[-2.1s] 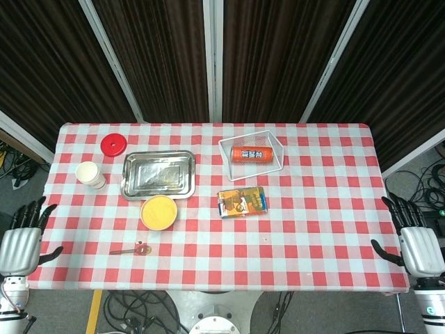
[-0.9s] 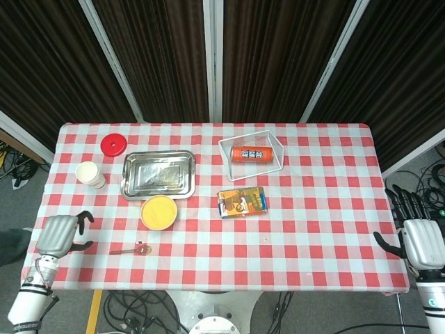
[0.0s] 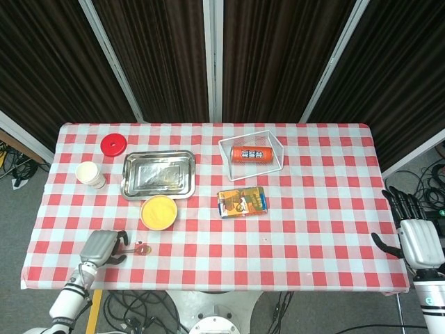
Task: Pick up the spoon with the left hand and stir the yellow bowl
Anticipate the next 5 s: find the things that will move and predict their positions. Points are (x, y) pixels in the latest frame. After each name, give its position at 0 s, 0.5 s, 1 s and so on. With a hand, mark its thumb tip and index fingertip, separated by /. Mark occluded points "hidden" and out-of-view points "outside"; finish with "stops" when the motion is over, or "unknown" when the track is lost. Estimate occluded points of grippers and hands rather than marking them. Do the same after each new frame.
clear plastic spoon: (132, 250) (132, 250) (131, 251) (126, 218) (141, 207) (145, 210) (145, 210) (145, 210) (144, 208) (143, 205) (147, 201)
left robot hand: (126, 256)/(127, 244) (127, 255)/(128, 247) (126, 253)/(127, 247) (120, 219)/(121, 213) (134, 207)/(136, 202) (136, 210)/(139, 203) (135, 210)/(138, 202) (137, 210)/(138, 204) (136, 208)/(137, 202) (136, 204)/(139, 196) (143, 201)/(152, 184)
right robot hand: (372, 234)/(382, 191) (371, 233)/(382, 190) (371, 234)/(382, 191) (377, 231)/(387, 187) (380, 232)/(390, 189) (379, 232)/(389, 188) (379, 232)/(389, 188) (380, 232)/(390, 189) stops

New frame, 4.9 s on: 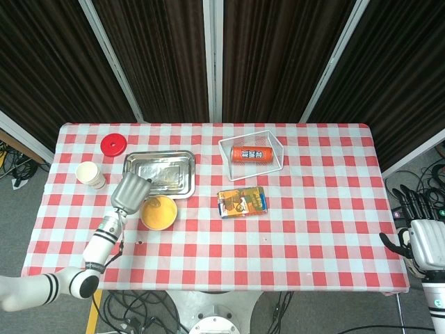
clear plastic spoon: (145, 199) (154, 207) (152, 211) (151, 206) (150, 202) (153, 208) (148, 207) (145, 204) (147, 204) (150, 207) (156, 207)
left robot hand: (141, 199)/(150, 182) (152, 207)/(159, 193) (149, 209)/(160, 198) (144, 204)/(152, 189) (148, 203)/(157, 189) (151, 208)/(161, 197) (144, 206)/(152, 192) (139, 203)/(147, 188) (145, 202)/(152, 188) (149, 205)/(155, 189) (156, 204)/(163, 189)

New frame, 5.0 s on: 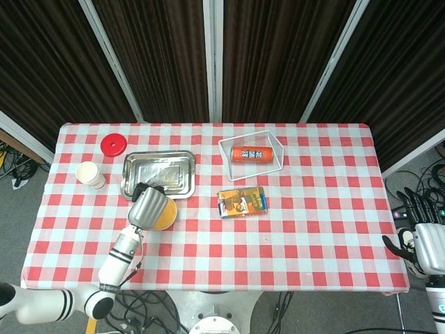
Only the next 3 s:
clear plastic spoon: (156, 207) (155, 204) (156, 197) (154, 176) (161, 174) (166, 173) (166, 173)
left robot hand: (156, 204)/(163, 189) (154, 201)/(160, 187) (152, 196)/(162, 180) (147, 177)/(147, 170) (150, 177)/(151, 167) (134, 185)/(136, 160) (82, 213)/(81, 183)

